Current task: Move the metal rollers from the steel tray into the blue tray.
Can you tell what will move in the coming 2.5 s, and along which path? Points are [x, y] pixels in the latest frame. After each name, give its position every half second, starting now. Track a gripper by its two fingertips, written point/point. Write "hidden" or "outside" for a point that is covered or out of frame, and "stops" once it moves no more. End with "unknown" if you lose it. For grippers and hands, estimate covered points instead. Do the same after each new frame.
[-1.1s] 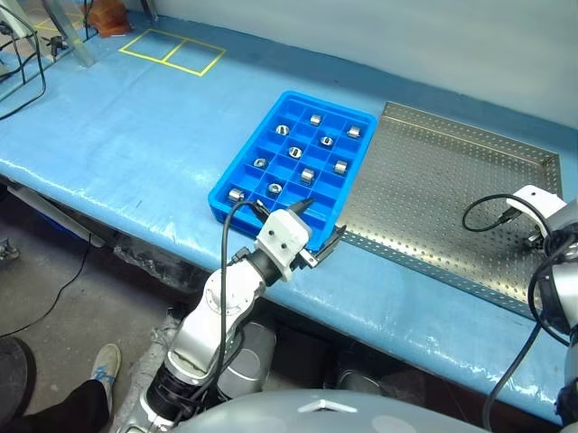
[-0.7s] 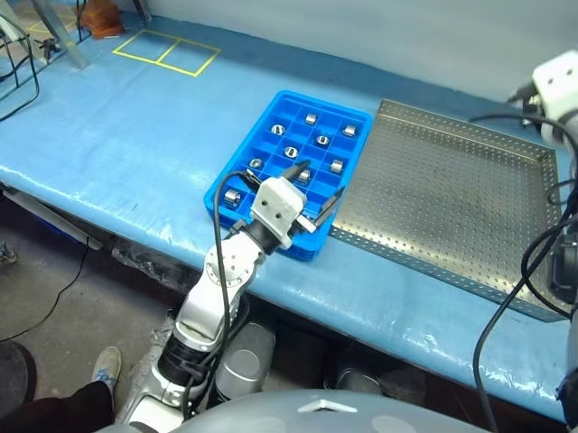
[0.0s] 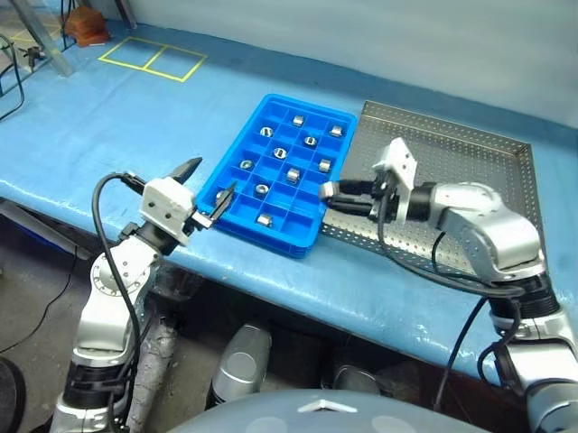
metal roller: [327, 190] [317, 186] [329, 196] [328, 213] [308, 210] [279, 210]
left gripper: [201, 158]/[236, 182] [197, 159]/[231, 182] [196, 154]/[231, 179] [204, 147]/[240, 174] [238, 131]/[271, 156] [256, 133]/[295, 163]
right gripper: [323, 201]/[329, 187] [312, 195]/[319, 181] [323, 206]/[331, 191] [323, 191]/[337, 169] [357, 160]/[383, 148] [344, 160]/[383, 146]

